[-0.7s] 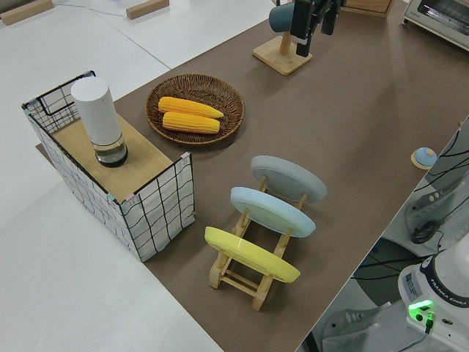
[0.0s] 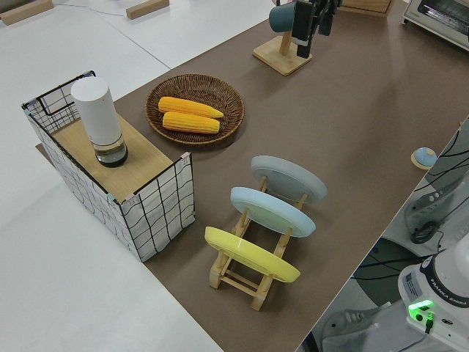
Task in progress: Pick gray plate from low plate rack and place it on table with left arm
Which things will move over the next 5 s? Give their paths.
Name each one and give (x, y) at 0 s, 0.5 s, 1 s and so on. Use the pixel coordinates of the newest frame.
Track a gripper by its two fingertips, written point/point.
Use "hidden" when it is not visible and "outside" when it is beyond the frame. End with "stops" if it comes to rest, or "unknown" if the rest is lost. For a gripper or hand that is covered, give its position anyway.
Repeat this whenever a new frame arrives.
gray plate: (289, 180) (289, 180) (289, 180) (289, 179) (289, 178) (290, 177) (293, 167) (296, 152) (300, 136) (307, 136) (313, 136)
black robot gripper: (303, 57)/(324, 34) (294, 92)/(315, 73) (286, 128)/(306, 111) (281, 154)/(299, 140) (283, 163)/(295, 152) (286, 172)/(292, 164) (289, 165)/(293, 158) (294, 150)/(297, 144) (298, 135)/(300, 130) (305, 138)/(307, 133) (310, 141)/(312, 135)

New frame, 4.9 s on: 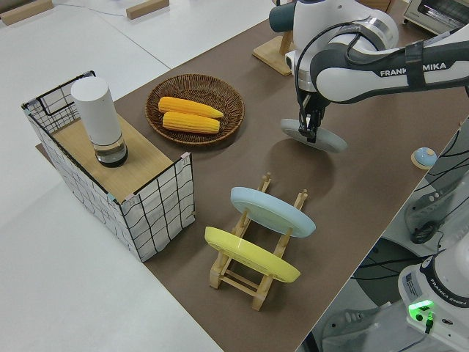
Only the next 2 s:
black robot gripper: (311, 142)/(313, 136) (302, 140)/(308, 129) (293, 138)/(304, 122) (285, 132)/(299, 112) (283, 111)/(298, 90)

